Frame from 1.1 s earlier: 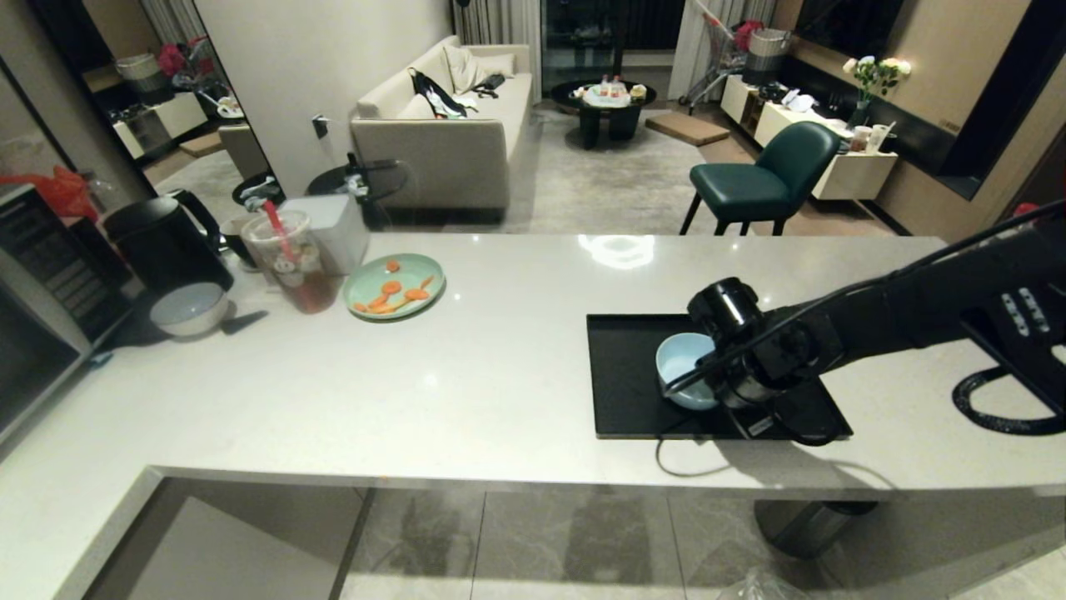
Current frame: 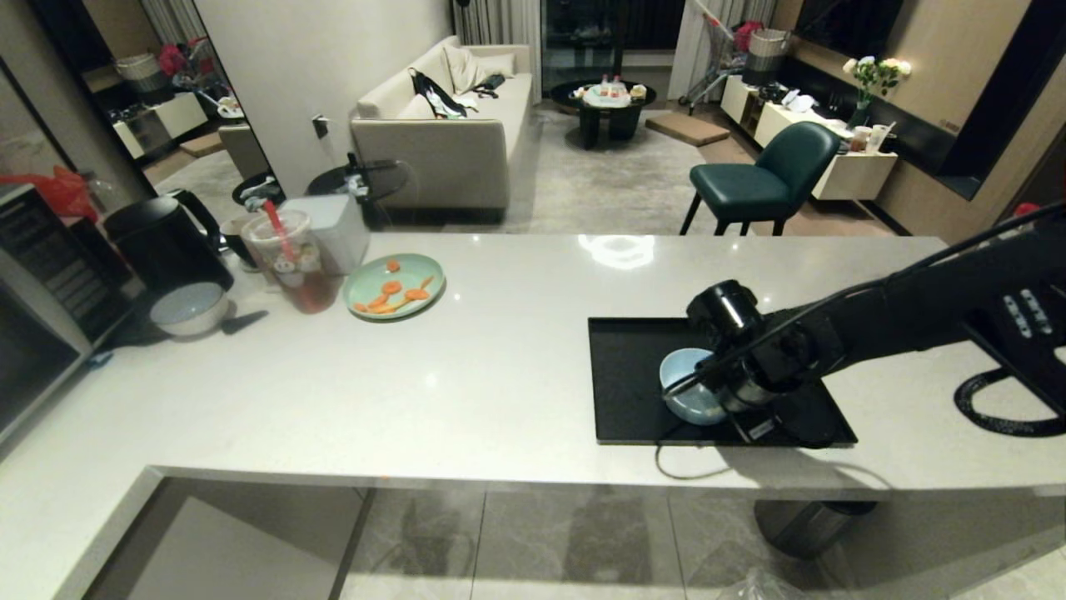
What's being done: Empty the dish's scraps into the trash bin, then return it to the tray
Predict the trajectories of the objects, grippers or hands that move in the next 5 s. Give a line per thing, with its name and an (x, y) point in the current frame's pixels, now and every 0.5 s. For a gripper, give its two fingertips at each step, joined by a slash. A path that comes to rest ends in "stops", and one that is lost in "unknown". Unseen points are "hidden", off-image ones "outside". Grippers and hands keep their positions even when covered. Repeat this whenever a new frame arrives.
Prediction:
robot's right gripper: (703, 383)/(737, 428) (704, 357)/(749, 411) (725, 378)/(785, 418) (870, 473)/(872, 473) (1060, 577)/(1063, 577) outside outside outside outside outside outside

